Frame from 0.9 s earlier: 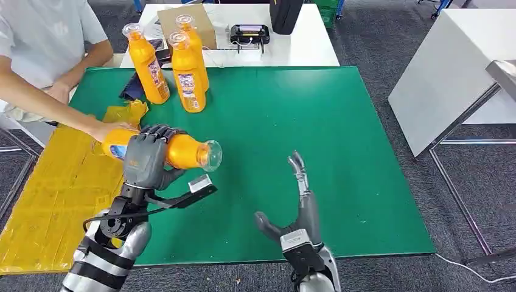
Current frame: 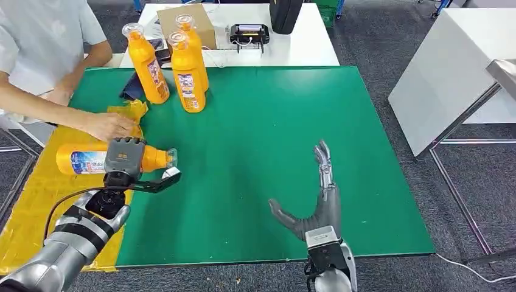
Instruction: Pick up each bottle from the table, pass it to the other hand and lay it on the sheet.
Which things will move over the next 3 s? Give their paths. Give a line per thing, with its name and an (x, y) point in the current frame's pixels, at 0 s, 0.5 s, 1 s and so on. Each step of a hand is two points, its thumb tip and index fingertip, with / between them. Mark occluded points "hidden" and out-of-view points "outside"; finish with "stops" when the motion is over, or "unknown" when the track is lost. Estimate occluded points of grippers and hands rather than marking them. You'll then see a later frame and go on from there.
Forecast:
orange juice bottle: (115, 159) (118, 161) (120, 162) (120, 162) (110, 149) (79, 92) (123, 78)
left robot hand: (146, 170) (147, 173) (152, 175) (171, 168) (180, 191) (201, 226) (210, 238)
right robot hand: (271, 201)/(322, 141) (273, 200)/(324, 141) (277, 200)/(328, 142) (285, 206)/(340, 151) (296, 214)/(353, 160) (302, 218)/(357, 164) (303, 219)/(356, 169)
human hand on the left: (128, 119)/(136, 127) (103, 117)/(108, 122) (82, 114)/(86, 118) (81, 113)/(86, 118) (102, 127)/(96, 144) (102, 103)/(115, 117) (129, 94)/(144, 106)

